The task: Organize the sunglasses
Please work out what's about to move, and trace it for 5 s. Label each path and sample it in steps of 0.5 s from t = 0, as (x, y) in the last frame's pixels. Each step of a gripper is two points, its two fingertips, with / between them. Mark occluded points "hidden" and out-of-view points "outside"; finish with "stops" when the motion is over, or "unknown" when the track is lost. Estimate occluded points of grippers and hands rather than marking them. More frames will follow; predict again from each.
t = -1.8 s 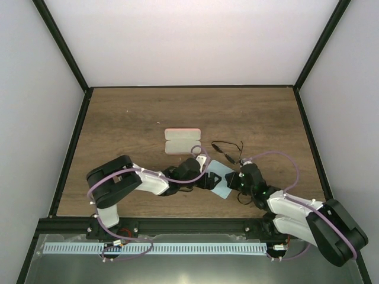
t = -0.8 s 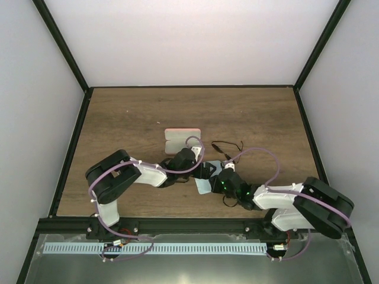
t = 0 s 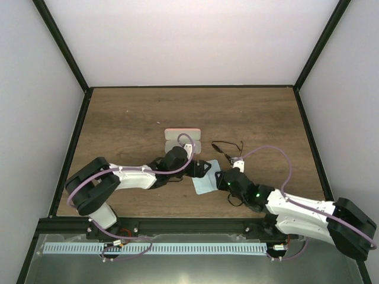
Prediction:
light blue cleaning cloth: (207, 177) (208, 177) (201, 178) (198, 178) (198, 178) (198, 179) stops
left gripper: (211, 165)/(204, 175) (215, 180)/(207, 189) (208, 181)/(199, 191) (203, 178)/(195, 189) (190, 172)/(185, 185) (186, 169)/(182, 182) (182, 167)/(179, 180) (181, 164)/(177, 178) (187, 165)/(181, 177) stops
right gripper: (218, 188)/(216, 173) (223, 187)/(221, 172) (223, 189)/(222, 174) (214, 191)/(213, 177) (208, 191)/(206, 179) (209, 190)/(206, 177) (210, 189)/(207, 174) (209, 186)/(206, 170) (206, 180)/(202, 165) stops

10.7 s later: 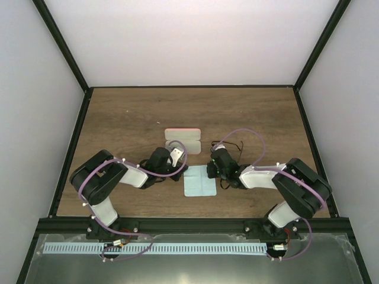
left gripper: (188, 166)/(186, 169) (188, 166)/(186, 169) (188, 167)/(186, 170) (189, 168)/(186, 171) (189, 169)/(186, 172) (187, 172)/(185, 174) (188, 173)/(186, 176) (189, 175)/(187, 178) (188, 177)/(186, 180) stops
right gripper: (208, 175)/(208, 164) (208, 174)/(207, 165) (208, 173)/(207, 166) (209, 175)/(208, 169) (210, 177)/(209, 170) (210, 178)/(209, 172) (210, 180)/(210, 174) (210, 181)/(210, 175) (211, 184)/(211, 178) stops

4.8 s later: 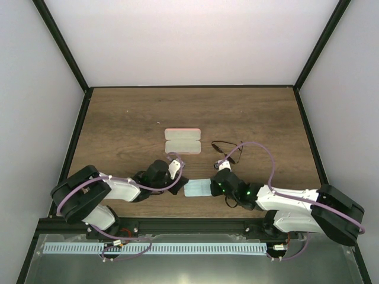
right gripper: (211, 185)/(211, 179) (212, 186)/(211, 180) (212, 187)/(212, 181) (213, 187)/(212, 181) (212, 188)/(212, 182) (212, 188)/(211, 182) (210, 191)/(209, 182) (207, 195)/(206, 182) (206, 194)/(204, 181) (204, 195)/(202, 182) (201, 197)/(198, 184)

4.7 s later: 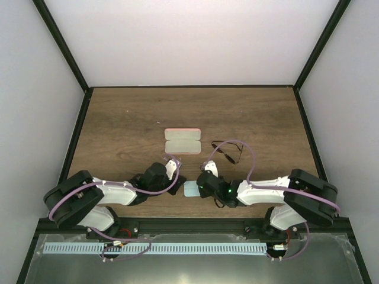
light blue cleaning cloth: (200, 188) (200, 188) (200, 189) (200, 189) (200, 189) (200, 189) (200, 189) (201, 190) (201, 196) stops
left gripper: (187, 179)/(182, 185) (187, 178)/(182, 185) (186, 178)/(181, 185) (186, 178)/(181, 184) (188, 178)/(183, 184) (187, 178)/(182, 185) (187, 179)/(182, 185) (185, 179)/(180, 186) (185, 179)/(180, 186) (190, 181)/(184, 188) (199, 188)/(192, 195)
right gripper: (201, 196)/(199, 183) (201, 198)/(198, 185) (200, 202)/(198, 189) (201, 201)/(198, 188) (200, 198)/(198, 187) (200, 200)/(197, 188) (199, 201)/(197, 189) (199, 205)/(197, 192) (200, 208)/(198, 198) (204, 208)/(202, 195) (207, 206)/(205, 190)

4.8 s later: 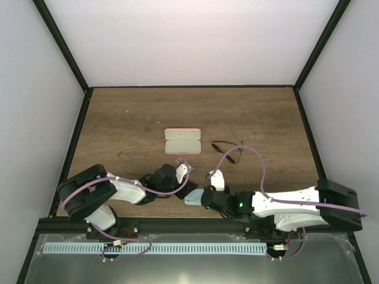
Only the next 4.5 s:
light blue cleaning cloth: (201, 197) (202, 197) (204, 198) (205, 198) (204, 196) (204, 194) (204, 192) (204, 190) (204, 188) (204, 186)
left gripper: (197, 185)/(190, 193) (203, 194)/(195, 200) (207, 199)/(199, 205) (208, 198)/(200, 205) (206, 194)/(199, 201) (204, 189)/(197, 197) (201, 185)/(195, 192) (197, 183)/(190, 192) (193, 181)/(185, 192) (189, 179)/(181, 192)
right gripper: (205, 206)/(204, 191) (209, 204)/(207, 188) (211, 203)/(209, 187) (211, 203)/(209, 187) (211, 202)/(209, 186) (211, 200)/(210, 184) (211, 198)/(210, 183) (212, 197)/(210, 182) stops

